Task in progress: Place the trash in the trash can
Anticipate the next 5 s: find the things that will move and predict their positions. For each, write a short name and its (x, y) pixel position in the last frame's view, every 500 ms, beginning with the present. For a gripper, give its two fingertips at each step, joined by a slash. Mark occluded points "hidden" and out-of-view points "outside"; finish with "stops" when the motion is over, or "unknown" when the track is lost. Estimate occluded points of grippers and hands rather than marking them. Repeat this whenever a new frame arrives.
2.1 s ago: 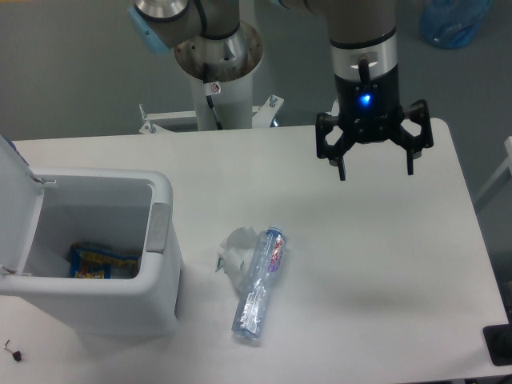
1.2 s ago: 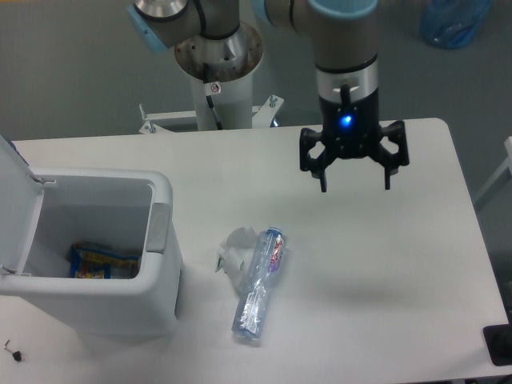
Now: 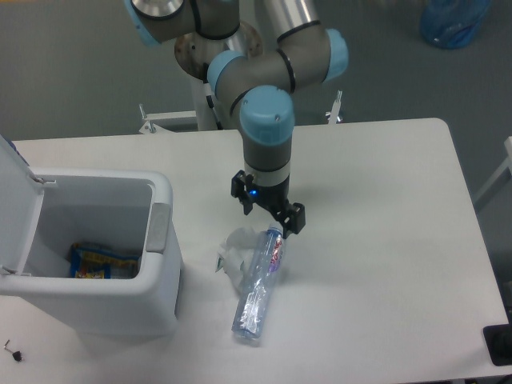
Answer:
crumpled white wrapper: (238, 258) (239, 261) (240, 264) (242, 265) (246, 265) (245, 265) (250, 267) (265, 244) (207, 191) (147, 208) (94, 215)
clear plastic bottle: (260, 284) (261, 286) (262, 288) (269, 289) (280, 290) (296, 291) stops
gripper: (285, 235)/(250, 213) (267, 243)/(234, 220) (258, 239)/(243, 229) (248, 235)/(248, 235) (250, 234)/(250, 234) (244, 226)/(244, 226) (243, 217)/(243, 217) (245, 192)/(245, 192) (156, 150)/(156, 150) (105, 168)/(105, 168) (66, 168)/(66, 168)

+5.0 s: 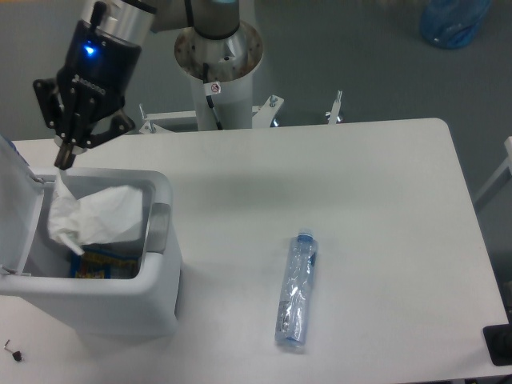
crumpled white wrapper: (94, 215) (86, 223) (101, 249) (117, 257) stops
gripper: (66, 168)/(66, 168) (57, 175)/(57, 175) (99, 198)/(47, 173) (227, 201)/(165, 185) (320, 236)/(262, 229) (354, 261)/(302, 263) (353, 290)/(302, 291) (347, 306)/(297, 306) (319, 320)/(271, 316) (316, 327)/(271, 323) (314, 332)/(269, 328)

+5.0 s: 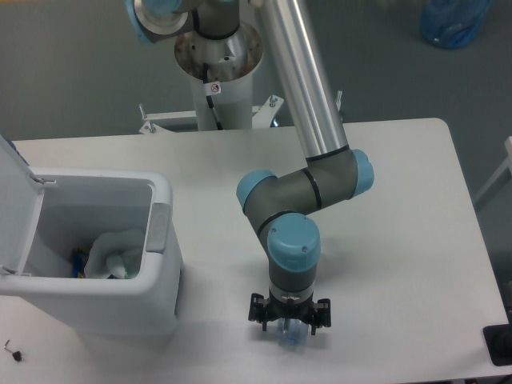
clear plastic bottle: (297, 291) (299, 291) (297, 291) (295, 289) (300, 282) (309, 269) (276, 234) (193, 198) (129, 188) (99, 197) (80, 213)
gripper: (314, 332)/(269, 328) (310, 333)/(267, 329) (309, 332)/(276, 330) (307, 333)/(279, 331) (312, 328)/(282, 326) (339, 326)/(301, 326) (301, 279)/(254, 272) (195, 231)/(145, 219) (125, 219)/(76, 203) (70, 234)/(24, 214) (41, 253)/outside

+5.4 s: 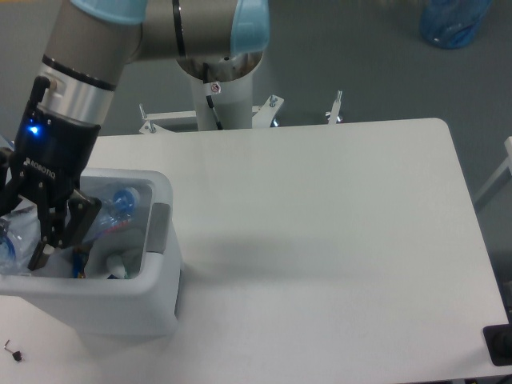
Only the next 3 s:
clear plastic bottle: (62, 226) (56, 250) (53, 255) (61, 239) (101, 264) (118, 268) (118, 268)
gripper: (35, 268)/outside (42, 275)/outside (51, 271)/(10, 247) (60, 248)/(21, 225) (88, 251)/(33, 223) (184, 218)/(120, 203) (286, 191)/(222, 186)

